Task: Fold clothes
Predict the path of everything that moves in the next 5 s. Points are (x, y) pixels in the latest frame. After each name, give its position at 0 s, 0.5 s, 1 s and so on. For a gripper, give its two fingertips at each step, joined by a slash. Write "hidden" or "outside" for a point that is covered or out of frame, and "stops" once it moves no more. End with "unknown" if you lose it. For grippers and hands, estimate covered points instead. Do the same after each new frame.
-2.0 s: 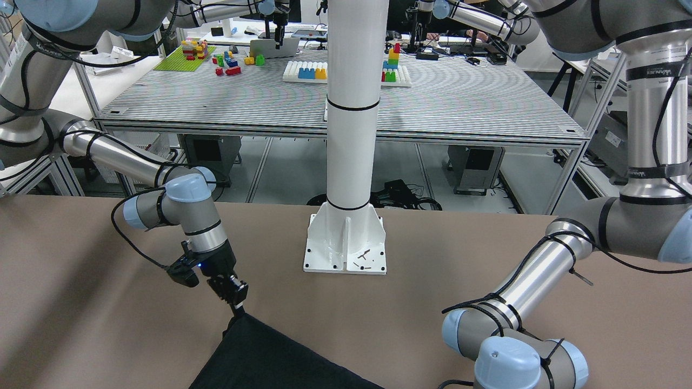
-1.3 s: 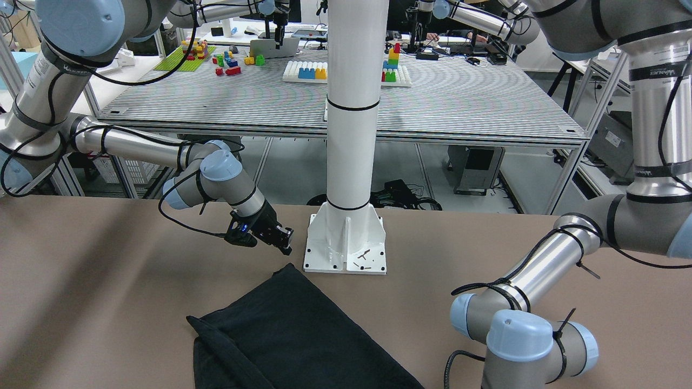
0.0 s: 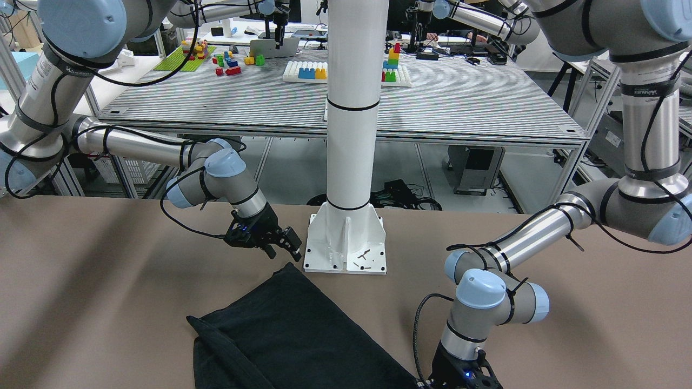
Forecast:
black garment: (294, 340) (294, 340) (294, 340) (294, 340) (298, 341) (307, 344) (312, 349) stops
left gripper: (272, 258)/(298, 260) (272, 259)/(298, 262) (271, 261)/(297, 263) (269, 263)/(295, 265) (268, 267)/(294, 269) (267, 269)/(293, 272) (265, 275)/(291, 277) (262, 286)/(290, 287) (259, 301)/(291, 299) (257, 315)/(292, 311) (252, 325)/(289, 319)

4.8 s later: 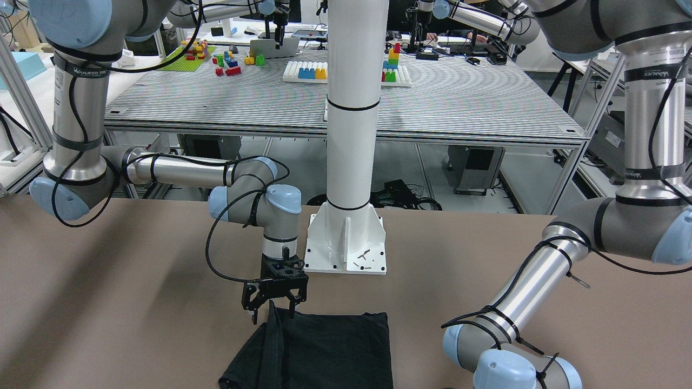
left gripper: (255, 323)/(292, 318) (248, 328)/(286, 320) (242, 334)/(281, 323) (235, 343)/(276, 335) (229, 353)/(272, 346) (231, 369)/(273, 363) (228, 381)/(270, 374) (214, 380)/(257, 373) (199, 380)/(244, 372) (190, 379)/(237, 372) outside

